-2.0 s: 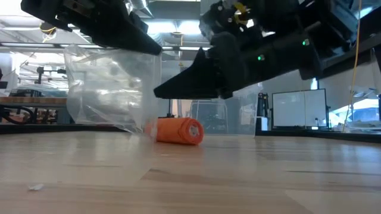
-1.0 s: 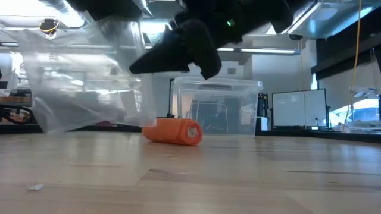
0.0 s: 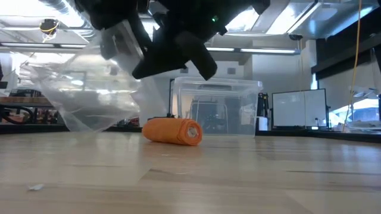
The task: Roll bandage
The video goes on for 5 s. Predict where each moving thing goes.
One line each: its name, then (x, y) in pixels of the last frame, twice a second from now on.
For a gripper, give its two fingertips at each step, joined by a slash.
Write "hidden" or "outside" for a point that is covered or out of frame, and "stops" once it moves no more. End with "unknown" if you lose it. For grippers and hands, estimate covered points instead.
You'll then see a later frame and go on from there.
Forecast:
clear plastic zip bag: (95, 80) (101, 87) (99, 87) (106, 86) (113, 84) (117, 85) (114, 93) (110, 85) (105, 86) (107, 87) (123, 93)
robot's left gripper: (147, 59)/(149, 49) (132, 60)/(132, 47) (131, 68)/(133, 58) (134, 69)/(137, 58) (130, 82)/(130, 82) (140, 63)/(140, 63) (126, 80)/(126, 80) (135, 44)/(135, 44) (125, 73)/(125, 73) (130, 73)/(130, 73) (138, 60)/(138, 60)
robot's right gripper: (136, 72)/(136, 72) (136, 76)/(136, 76) (136, 76)/(136, 76) (136, 75)/(136, 75) (138, 80)/(138, 80) (127, 89)/(127, 89) (118, 128)/(118, 128) (117, 125)/(117, 125) (117, 124)/(122, 122) (119, 98)/(127, 96) (127, 128)/(135, 123)

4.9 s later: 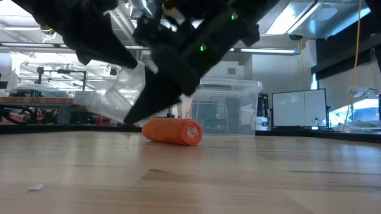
orange bandage roll: (173, 131) (173, 131) (173, 131) (173, 131) (173, 131) (173, 131) (170, 131) (178, 121) (164, 74) (161, 90) (162, 90)
clear plastic zip bag: (125, 94) (116, 89) (114, 93) (130, 95) (134, 98) (133, 101) (133, 103) (132, 103) (133, 102) (126, 93) (131, 82)
robot's left gripper: (136, 65)/(136, 65) (139, 52)/(139, 52) (132, 65)/(132, 65) (132, 66)/(132, 66) (130, 65)/(130, 65) (125, 79)/(125, 79) (127, 80)/(127, 80) (127, 81)/(127, 81) (129, 79)/(129, 79) (135, 74)/(135, 74) (141, 66)/(141, 66)
robot's right gripper: (128, 120)/(136, 116) (127, 129)/(134, 124) (110, 88)/(121, 90) (156, 77)/(157, 73) (198, 87)/(200, 82) (183, 115)/(193, 115) (174, 134)/(185, 132) (190, 123)/(191, 122) (175, 61)/(177, 62) (176, 93)/(177, 93) (175, 93)/(177, 93)

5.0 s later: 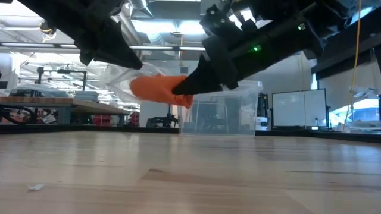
orange bandage roll: (162, 90) (149, 80) (140, 75) (143, 77) (161, 87) (171, 71) (154, 67) (157, 82) (167, 100) (149, 106) (152, 103)
clear plastic zip bag: (131, 82) (132, 76) (133, 69) (135, 69) (158, 82) (164, 65) (149, 52) (151, 56) (152, 67) (142, 70) (143, 67)
robot's left gripper: (141, 66)/(141, 66) (150, 63)/(150, 63) (160, 51)/(160, 51) (159, 49)/(159, 49) (158, 45)/(158, 45) (153, 12)/(153, 12) outside outside (134, 16)/(134, 16) stops
robot's right gripper: (175, 93)/(177, 93) (159, 82)/(162, 83) (152, 71)/(155, 70) (147, 75)/(158, 75) (161, 28)/(169, 37) (225, 36)/(215, 42) (199, 0)/(190, 22) (192, 12)/(189, 20) (190, 15)/(189, 15) (192, 28)/(190, 33) (182, 38)/(179, 43)

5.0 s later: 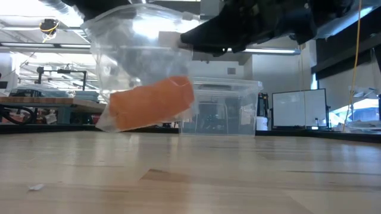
orange bandage roll: (152, 103) (160, 109) (169, 114) (173, 111) (169, 112) (168, 111) (170, 111) (173, 112) (174, 111) (174, 111) (177, 110)
clear plastic zip bag: (143, 67) (150, 75) (157, 82) (163, 82) (157, 81) (158, 83) (158, 83) (161, 85) (169, 91) (171, 90) (172, 89)
robot's left gripper: (134, 14)/(134, 14) (128, 25)/(128, 25) (145, 21)/(145, 10) (181, 35)/(184, 24) (182, 16)/(184, 4) (182, 36)/(185, 28) (183, 33)/(184, 30) (182, 33)/(182, 32) (170, 50)/(171, 50) (155, 66)/(155, 65) (129, 91)/(129, 91)
robot's right gripper: (182, 38)/(179, 43) (179, 31)/(179, 32) (183, 39)/(183, 39) (181, 40)/(181, 40) stops

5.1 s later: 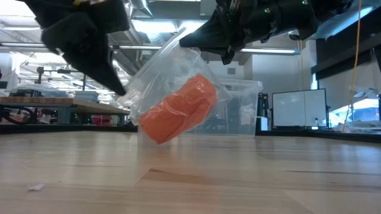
orange bandage roll: (178, 109) (170, 114) (150, 105) (142, 115) (143, 128) stops
clear plastic zip bag: (173, 89) (168, 88) (158, 84) (152, 109) (151, 127) stops
robot's left gripper: (123, 95)/(123, 95) (112, 101)/(112, 101) (132, 56)/(133, 51) (142, 75)/(142, 73) (164, 53)/(168, 50) (168, 87)/(175, 82) (175, 85)/(181, 79) (172, 82)/(179, 75) (171, 88)/(179, 80) (177, 90)/(185, 81) (179, 89)/(186, 80)
robot's right gripper: (181, 42)/(181, 42) (181, 39)/(181, 39) (190, 66)/(191, 70) (202, 80)/(206, 80) (242, 55)/(247, 54) (251, 78)/(257, 87) (249, 81)/(254, 92) (249, 82)/(255, 93) (249, 82)/(255, 93) (249, 82)/(255, 93) (249, 78)/(255, 90)

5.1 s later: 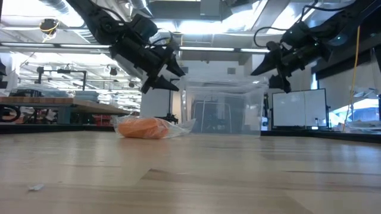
clear plastic storage box: (222, 108) (221, 108) (221, 109) (218, 109) (213, 109) stops
clear lid with black handle: (223, 81) (219, 75) (207, 81) (203, 88) (207, 89) (225, 74) (263, 81) (267, 98) (264, 121) (261, 145) (261, 145)
robot's left gripper: (179, 88)/(186, 79) (179, 81)/(186, 72) (181, 80)/(188, 70) (188, 72)/(188, 72) (193, 67)/(193, 67) (208, 44)/(208, 44) (223, 61)/(223, 62) (221, 76)/(217, 76) (169, 67)/(164, 58) (159, 94)/(162, 92) (166, 129)/(167, 130)
robot's right gripper: (250, 75)/(255, 87) (247, 65)/(250, 79) (242, 60)/(244, 74) (240, 56)/(241, 70) (241, 53)/(241, 68) (250, 28)/(247, 45) (260, 8)/(253, 28) (258, 3)/(251, 24) (253, 15)/(248, 33) (242, 49)/(240, 60) (245, 55)/(243, 64)

